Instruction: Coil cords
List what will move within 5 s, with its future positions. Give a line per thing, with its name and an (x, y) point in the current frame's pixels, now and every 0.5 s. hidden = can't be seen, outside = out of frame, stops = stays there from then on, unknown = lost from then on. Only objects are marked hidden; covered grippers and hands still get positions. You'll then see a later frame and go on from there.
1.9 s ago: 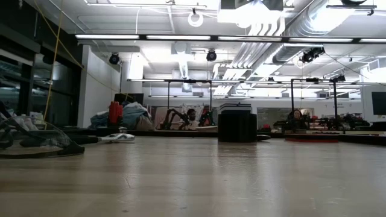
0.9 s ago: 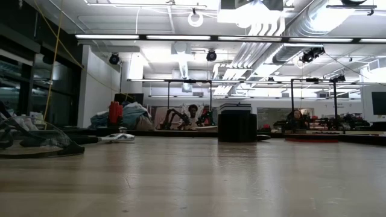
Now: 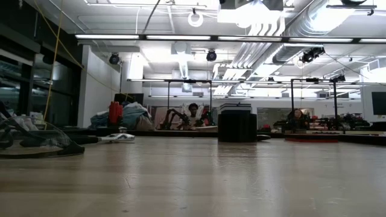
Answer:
black cord: (150, 14) hidden hidden hidden (176, 8) (177, 7) (177, 6) (177, 5) (177, 5) (177, 6) hidden

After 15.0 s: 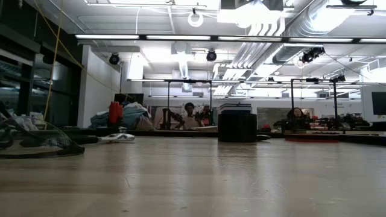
black cord: hidden hidden hidden hidden hidden hidden hidden hidden (176, 38) (174, 42) (186, 44)

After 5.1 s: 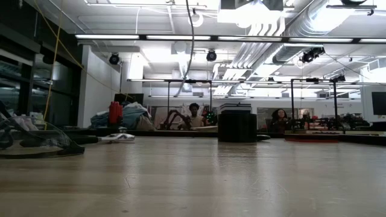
black cord: (192, 45) (185, 45) (184, 45) (195, 44) (196, 40) (184, 37) (172, 29) (158, 17) (154, 14) (157, 18) (165, 24)

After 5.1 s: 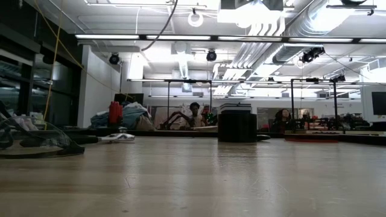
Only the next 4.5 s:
black cord: (166, 25) (169, 25) (176, 28) (176, 28) (176, 28) (181, 25) (194, 19) (208, 11) stops

